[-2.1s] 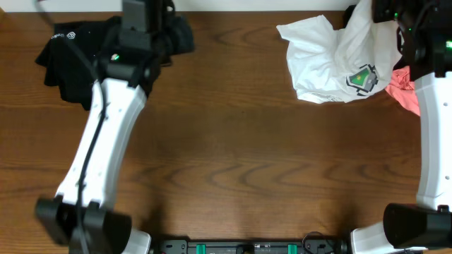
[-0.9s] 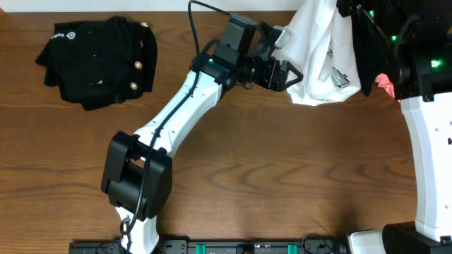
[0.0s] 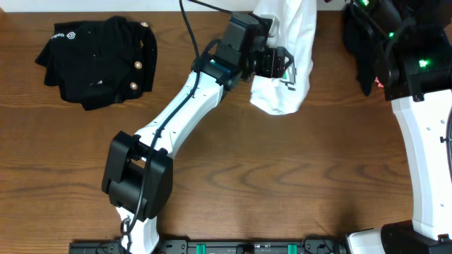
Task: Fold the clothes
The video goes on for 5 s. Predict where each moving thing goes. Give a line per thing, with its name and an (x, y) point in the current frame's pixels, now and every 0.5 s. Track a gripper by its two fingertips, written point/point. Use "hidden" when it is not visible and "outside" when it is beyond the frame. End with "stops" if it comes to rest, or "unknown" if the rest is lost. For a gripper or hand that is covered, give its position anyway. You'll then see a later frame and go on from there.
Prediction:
white printed T-shirt: (284, 58) (277, 58) (277, 46) (261, 39) (255, 45) (308, 77) (347, 92) (331, 60) (326, 65) (331, 62) (326, 64)
robot's left gripper: (271, 54)/(291, 58) (271, 48)/(272, 48) (217, 20)/(218, 20) outside outside outside outside (220, 23)/(240, 27) (253, 60)/(267, 69) (271, 69)/(293, 87) (263, 45)/(291, 61)

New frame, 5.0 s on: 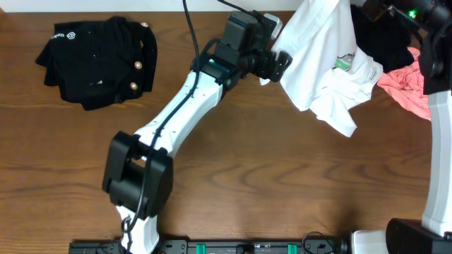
white printed T-shirt: (326, 64) (326, 64) (325, 62) (305, 52) (275, 48) (239, 49) (242, 42) (244, 46) (248, 63) (260, 89) (265, 106)
robot's left gripper: (263, 45)/(291, 61) (273, 45)/(288, 52) (283, 33)/(285, 33) (246, 24)/(246, 24) outside outside outside outside (185, 82)/(185, 82) (196, 129)/(196, 129) (205, 159)/(205, 159)
robot's right gripper: outside outside outside outside outside outside outside outside (342, 52)/(342, 52) (349, 105)/(349, 105) (353, 117)/(353, 117)

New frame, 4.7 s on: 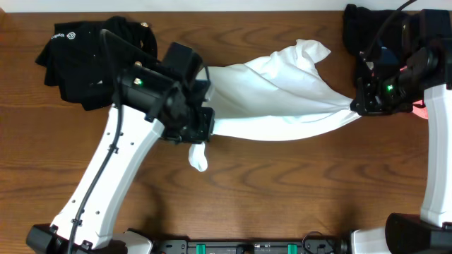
white printed T-shirt: (265, 99) (265, 110) (264, 123) (264, 126) (264, 126) (264, 126) (264, 126) (264, 126) (264, 126) (259, 127) (252, 131)
robot's left gripper: (207, 138)/(208, 138) (203, 170)/(204, 170) (204, 176)/(218, 179) (211, 161)/(231, 165) (192, 102)/(219, 103) (156, 72)/(186, 69) (194, 78)/(208, 81) (205, 76)/(207, 76) (218, 80)/(218, 80) (205, 90)/(205, 91) (192, 112)/(193, 112)
robot's right gripper: (353, 107)/(353, 107) (352, 122)/(352, 122) (353, 124)/(359, 124) (349, 115)/(360, 115) (299, 83)/(315, 79) (287, 133)/(300, 133) (285, 150)/(295, 151) (294, 164)/(294, 164) (292, 171)/(292, 171) (299, 165)/(299, 165) (311, 140)/(311, 140)

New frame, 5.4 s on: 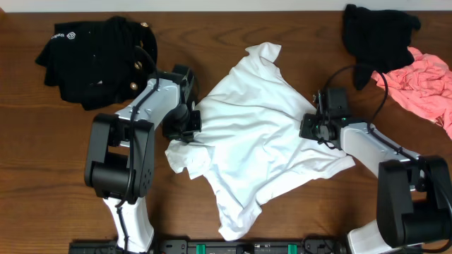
white printed T-shirt: (254, 138) (254, 138) (255, 138) (253, 137) (250, 137) (249, 136) (251, 130) (297, 114) (302, 116) stops
robot's left gripper: (192, 140)/(193, 140) (198, 150)/(199, 150) (202, 136)/(203, 136) (199, 120)/(200, 120) (191, 111)/(192, 111) (185, 111)/(192, 110) (184, 113)/(193, 111) (184, 113)/(193, 111) (190, 112)/(200, 111) (198, 106)/(206, 105) (183, 96)/(191, 94)
robot's right gripper: (308, 127)/(308, 127) (321, 110)/(321, 110) (310, 109)/(312, 110) (286, 154)/(298, 155) (289, 167)/(299, 168) (290, 157)/(302, 159) (291, 118)/(300, 122) (344, 96)/(360, 100) (330, 85)/(361, 90) (281, 92)/(312, 86) (263, 100)/(294, 91)

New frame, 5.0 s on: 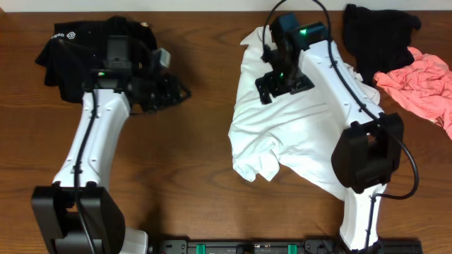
white printed T-shirt: (302, 116) (302, 116) (302, 116) (302, 116) (302, 116) (302, 116) (302, 116) (302, 116) (294, 116) (272, 116) (244, 120)
robot's left gripper: (183, 96)/(191, 94) (232, 140)/(242, 144) (250, 156)/(258, 163) (264, 166)/(271, 173) (260, 170)/(268, 178) (256, 173)/(265, 182) (254, 168)/(264, 177) (250, 168)/(255, 171) (223, 161)/(224, 161) (168, 129)/(169, 129) (145, 102)/(146, 102)
robot's right gripper: (263, 100)/(294, 91) (309, 72)/(342, 72) (317, 70)/(350, 72) (317, 71)/(349, 72) (317, 71)/(349, 73) (316, 72)/(348, 74) (314, 74)/(345, 76) (314, 75)/(345, 76) (314, 74)/(345, 75) (310, 74)/(340, 75) (305, 78)/(333, 77)

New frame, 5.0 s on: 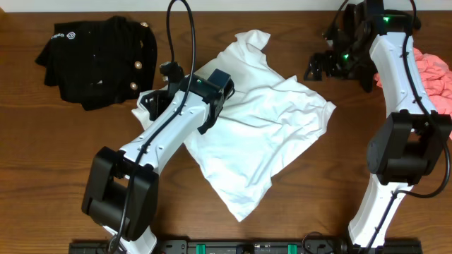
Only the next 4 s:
robot's right gripper: (305, 78)/(333, 77) (295, 99)/(316, 98) (256, 116)/(277, 102) (249, 140)/(282, 121) (247, 160)/(279, 165) (248, 187)/(272, 196) (245, 186)/(266, 195) (247, 191)/(253, 193) (256, 182)/(256, 182)

